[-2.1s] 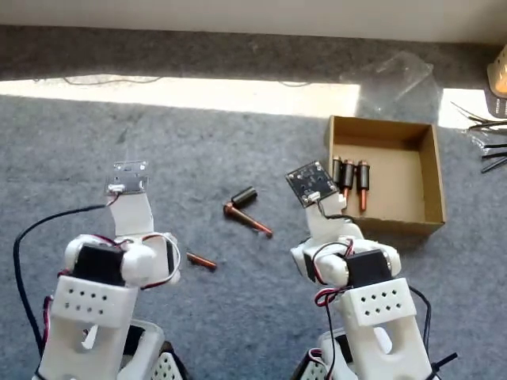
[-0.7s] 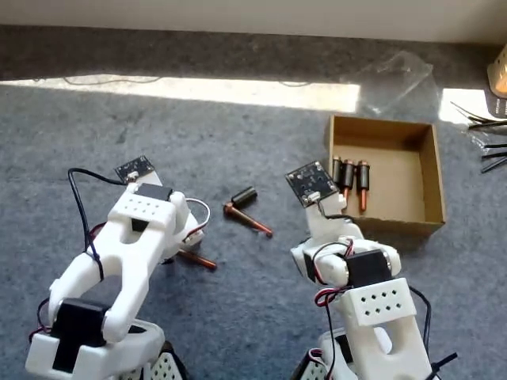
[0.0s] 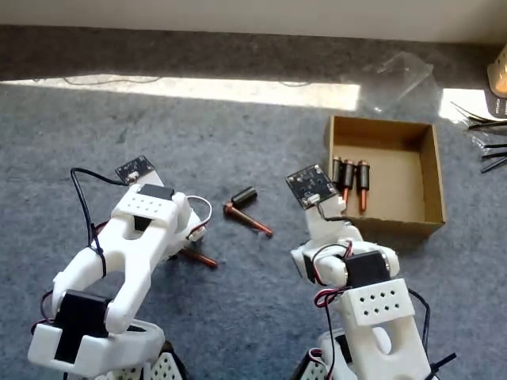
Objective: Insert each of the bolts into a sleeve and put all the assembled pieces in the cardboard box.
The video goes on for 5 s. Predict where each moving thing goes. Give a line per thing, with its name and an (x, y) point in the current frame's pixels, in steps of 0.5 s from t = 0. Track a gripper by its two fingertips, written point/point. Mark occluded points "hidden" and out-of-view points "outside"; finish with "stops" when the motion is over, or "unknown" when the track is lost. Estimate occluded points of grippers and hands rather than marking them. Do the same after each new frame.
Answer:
copper bolt: (192, 255) (183, 248) (177, 245) (169, 239) (168, 237) (169, 231) (171, 226) (172, 224) (173, 220) (170, 208) (164, 195)
black sleeve: (308, 245) (308, 245) (308, 245) (308, 244) (307, 242) (305, 237) (304, 236) (304, 236) (304, 236) (294, 239) (271, 234)
left gripper: (170, 252)/(180, 241) (170, 241)/(180, 233) (166, 235)/(178, 230) (164, 224)/(176, 226) (168, 221)/(179, 226) (169, 215)/(180, 221) (170, 210)/(183, 216) (170, 209)/(186, 216) (171, 206)/(185, 213) (169, 194)/(180, 200) (159, 173)/(171, 178)
right gripper: (302, 249)/(316, 241) (302, 249)/(316, 241) (302, 249)/(316, 241) (301, 247)/(316, 240) (300, 244)/(315, 238) (297, 239)/(313, 233) (296, 238)/(312, 232) (296, 238)/(312, 232) (296, 238)/(312, 232) (286, 241)/(301, 234) (263, 237)/(279, 228)

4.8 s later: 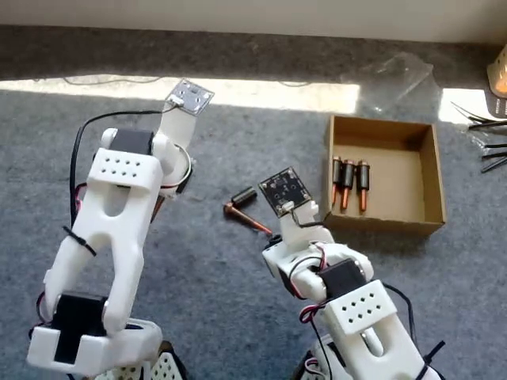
copper bolt: (164, 195) hidden hidden (136, 154) (141, 154) (164, 144) (191, 132) (215, 126) (223, 143) (228, 159) (228, 171)
black sleeve: (278, 243) (261, 222) (243, 195) (239, 189) (247, 190) (248, 193) (247, 196) (245, 200) (240, 206) (237, 211) (237, 211)
left gripper: (163, 180)/(175, 186) (153, 161)/(166, 166) (140, 158)/(153, 162) (131, 154)/(145, 157) (134, 153)/(148, 156) (156, 141)/(173, 144) (182, 127)/(202, 130) (205, 119)/(227, 121) (213, 137)/(235, 139) (219, 154)/(242, 155) (218, 165)/(242, 167)
right gripper: (270, 245)/(285, 237) (251, 224)/(269, 215) (233, 197)/(251, 188) (228, 190)/(247, 182) (236, 189)/(255, 181) (236, 192)/(256, 184) (235, 196)/(254, 187) (233, 200)/(252, 190) (228, 205)/(248, 196) (225, 209)/(245, 200) (225, 209)/(245, 200)

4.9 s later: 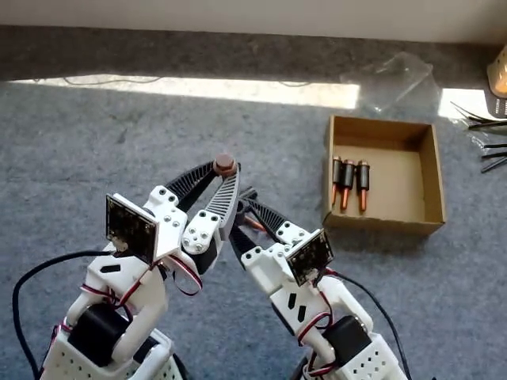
copper bolt: (226, 169) (237, 179) (236, 178) (236, 179) (238, 186) (239, 193) (238, 200) (236, 208) (235, 209) (235, 209) (268, 194)
black sleeve: (237, 211) hidden hidden hidden hidden (235, 212) (235, 212) (235, 213) (235, 213) (235, 213) (267, 200)
left gripper: (216, 164)/(239, 165) (227, 172)/(251, 174) (227, 171)/(250, 173) (227, 172)/(250, 174) (228, 179)/(250, 182) (230, 187)/(250, 191) (229, 188)/(259, 200) (228, 185)/(273, 211) (147, 149)/(203, 159) (113, 165)/(127, 166) (125, 197)/(130, 197)
right gripper: (225, 209)/(245, 200) (225, 209)/(245, 200) (225, 209)/(245, 200) (225, 209)/(245, 200) (225, 209)/(245, 200) (225, 209)/(245, 200) (225, 209)/(245, 200) (225, 209)/(245, 200) (225, 209)/(245, 200) (225, 209)/(245, 200) (257, 194)/(278, 188)

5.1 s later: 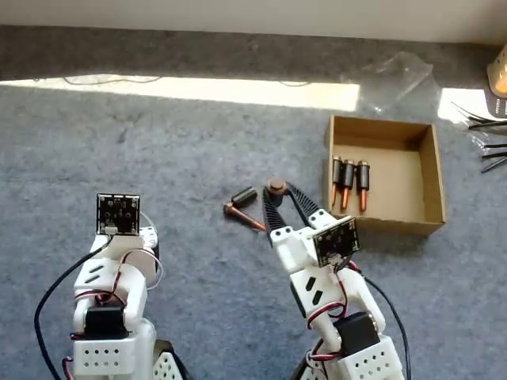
copper bolt: (276, 190) (318, 199) (357, 171) hidden (382, 181) hidden hidden hidden (375, 182) stops
black sleeve: (275, 196) (317, 206) (357, 177) hidden (383, 172) hidden hidden hidden hidden (375, 174) (375, 174)
left gripper: (129, 203)/(134, 203) (129, 205)/(134, 205) (142, 226)/(147, 227) (146, 232)/(150, 233) stops
right gripper: (265, 190)/(286, 184) (307, 200)/(329, 198) (346, 170)/(368, 171) (377, 158)/(396, 161) (377, 168)/(394, 170) (373, 169)/(391, 172) (369, 168)/(389, 170) (364, 156)/(386, 157) (349, 134)/(372, 133) (310, 140)/(334, 134) (261, 171)/(284, 163)

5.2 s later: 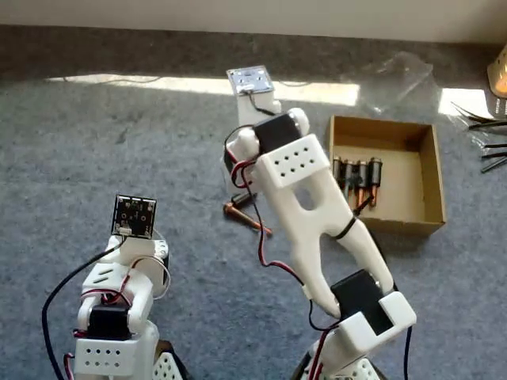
right gripper: (245, 181)/(268, 176) (228, 190)/(251, 183) (232, 181)/(255, 188) (234, 192)/(257, 199) (236, 189)/(256, 199) (237, 186)/(256, 199) (239, 189)/(255, 201) (242, 186)/(259, 198) (249, 192)/(267, 196) (257, 206)/(276, 196) (256, 207)/(277, 196)

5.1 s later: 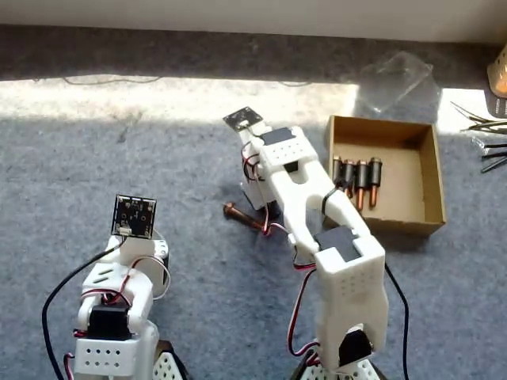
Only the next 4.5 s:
black sleeve: hidden hidden hidden (271, 209) (273, 200) (274, 187) hidden (293, 226) (298, 227) (302, 229)
left gripper: (146, 233)/(151, 234) (146, 233)/(151, 234) (146, 233)/(151, 234) (146, 233)/(151, 234) (146, 233)/(151, 234) (146, 233)/(151, 234) (151, 238)/(156, 240) (160, 247)/(164, 248) stops
right gripper: (256, 207)/(277, 196) (258, 207)/(280, 196) (260, 209)/(279, 199) (262, 212)/(278, 203) (264, 202)/(280, 194) (271, 196)/(288, 187) (281, 215)/(298, 205) (284, 229)/(302, 220) (288, 230)/(307, 223) (292, 232)/(312, 226)

